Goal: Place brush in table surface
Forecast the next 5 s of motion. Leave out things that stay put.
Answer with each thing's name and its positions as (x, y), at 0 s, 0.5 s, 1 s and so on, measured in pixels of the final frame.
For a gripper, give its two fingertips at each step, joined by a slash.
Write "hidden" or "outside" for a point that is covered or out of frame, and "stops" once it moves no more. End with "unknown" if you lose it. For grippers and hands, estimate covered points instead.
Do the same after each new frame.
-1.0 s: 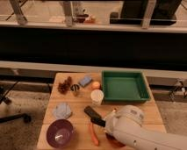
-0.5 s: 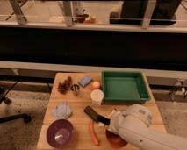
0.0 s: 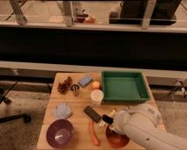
small dark scrub brush: hidden (115, 133) (116, 132) (118, 131) (122, 128) (127, 126) (132, 129) (137, 131) (141, 132) (144, 132) (146, 131)
robot's right gripper: (112, 120)/(112, 118) (112, 121)/(113, 119) (113, 121)/(113, 119) (115, 119)/(115, 117) (119, 115)/(120, 114) (126, 113)/(126, 111) (133, 113)/(134, 112) (137, 117)/(138, 115) (138, 118)/(138, 116) (137, 116)/(138, 115) (139, 114)/(139, 113)

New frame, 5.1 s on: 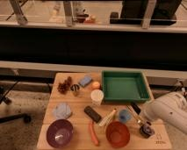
small dark scrub brush: (147, 130) (147, 131) (148, 131) (151, 132) (157, 131) (160, 128) stops
robot's right gripper: (139, 114)/(140, 113) (139, 115)/(141, 111) (136, 120)/(143, 107) (135, 122)/(145, 105) (135, 122)/(144, 105) (135, 123)/(144, 105) (135, 123)/(144, 105) (135, 123)/(144, 105) stops

